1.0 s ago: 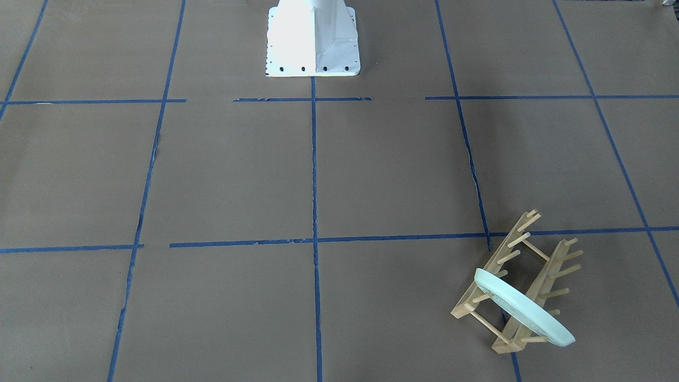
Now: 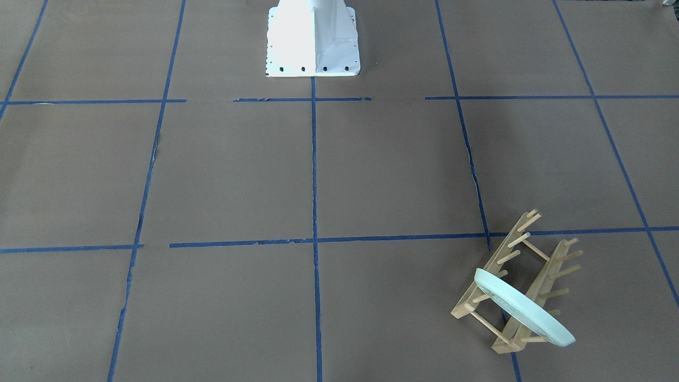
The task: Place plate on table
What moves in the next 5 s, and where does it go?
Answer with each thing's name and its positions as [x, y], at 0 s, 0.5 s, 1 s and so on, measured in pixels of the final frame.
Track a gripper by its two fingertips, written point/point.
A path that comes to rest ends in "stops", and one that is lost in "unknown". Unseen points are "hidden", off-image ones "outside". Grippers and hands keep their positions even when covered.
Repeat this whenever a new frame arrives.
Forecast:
light green plate: [524, 308] [524, 308] [524, 308] [525, 308] [528, 307] [531, 306] [525, 294] [493, 250] [442, 206] [417, 183] [403, 165]
robot's left gripper: outside outside [677, 212]/[650, 205] [581, 263]/[583, 283] [546, 297]/[561, 327] [535, 311]/[542, 328] [565, 316]/[565, 317] [555, 267]/[555, 268] [436, 224]/[436, 225] [371, 188]/[371, 189] [369, 171]/[369, 172]

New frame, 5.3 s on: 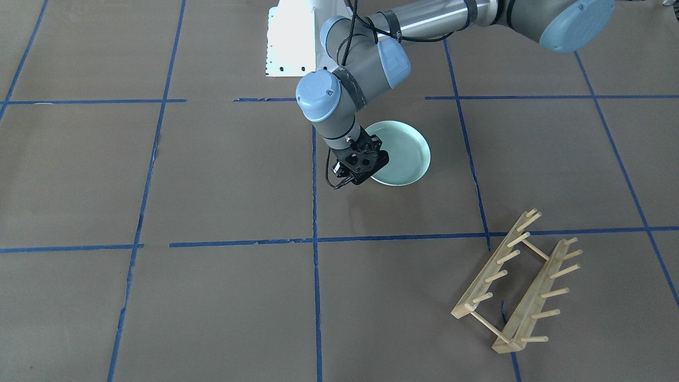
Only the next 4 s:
robot's left gripper: [367, 172]/[367, 173] [374, 169]/[362, 178] [418, 160]/[380, 173] [546, 185]/[495, 183] outside/[670, 169] outside outside stops

